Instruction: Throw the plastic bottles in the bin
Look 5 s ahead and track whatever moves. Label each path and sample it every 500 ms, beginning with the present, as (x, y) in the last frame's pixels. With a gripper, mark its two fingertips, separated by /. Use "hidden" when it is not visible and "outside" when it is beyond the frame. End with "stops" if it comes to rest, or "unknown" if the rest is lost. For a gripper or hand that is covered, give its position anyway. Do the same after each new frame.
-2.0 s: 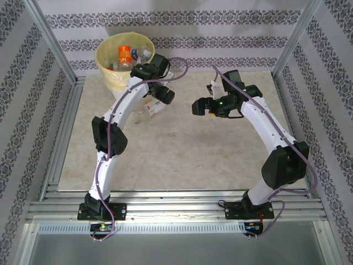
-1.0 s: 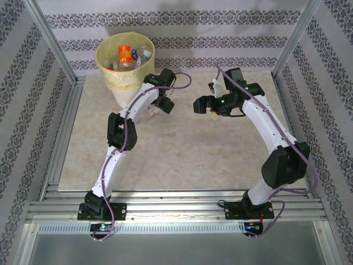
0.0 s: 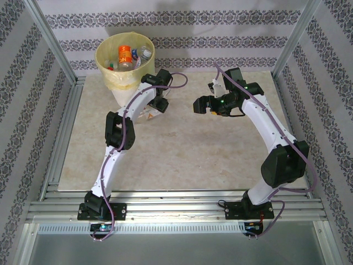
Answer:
clear plastic bottle with red-white label: (152, 112) (151, 114) (151, 117) (152, 118) (153, 120) (154, 118) (156, 114) (156, 98) (145, 72) (130, 47) (116, 45)
robot's left gripper: (151, 106)/(160, 111) (151, 109)/(156, 112) (147, 111)/(159, 117) (148, 113)/(161, 119) (150, 116)/(159, 120) (152, 115)/(161, 119) (156, 110)/(166, 112) (153, 87)/(164, 88) (141, 62)/(154, 63) (118, 33)/(134, 34) (106, 29)/(123, 29)
robot's right gripper: (195, 111)/(211, 113) (195, 114)/(211, 116) (195, 114)/(211, 116) (196, 115)/(212, 117) (196, 116)/(212, 117) stops

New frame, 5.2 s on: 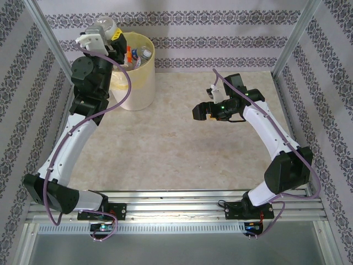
clear plastic bottle with red-white label: (112, 48) (109, 47) (95, 35) (89, 27) (100, 43) (109, 56) stops
robot's left gripper: (101, 31)/(117, 31) (96, 31)/(112, 30) (86, 13)/(104, 13) outside (88, 32)/(111, 29) (66, 18)/(94, 15) (66, 36)/(95, 34) (71, 73)/(99, 73) (83, 123)/(107, 120) (93, 131)/(113, 128) (99, 131)/(118, 130)
robot's right gripper: (194, 117)/(209, 118) (193, 116)/(208, 117) (192, 115)/(207, 116) (189, 109)/(204, 111) (188, 110)/(203, 111) (185, 110)/(200, 111) (183, 112)/(198, 113) (186, 112)/(201, 113) (197, 107)/(213, 106) (212, 107)/(230, 107) (234, 110)/(255, 109)

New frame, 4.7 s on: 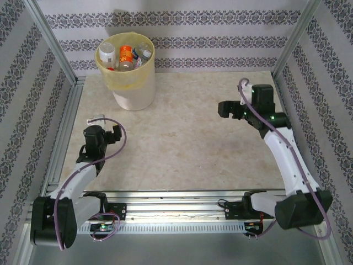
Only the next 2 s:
robot's left gripper: (95, 128)/(115, 125) (102, 129)/(121, 128) (105, 124)/(124, 125) stops
robot's right gripper: (221, 106)/(240, 106) (236, 117)/(256, 117) (230, 121)/(249, 122) stops

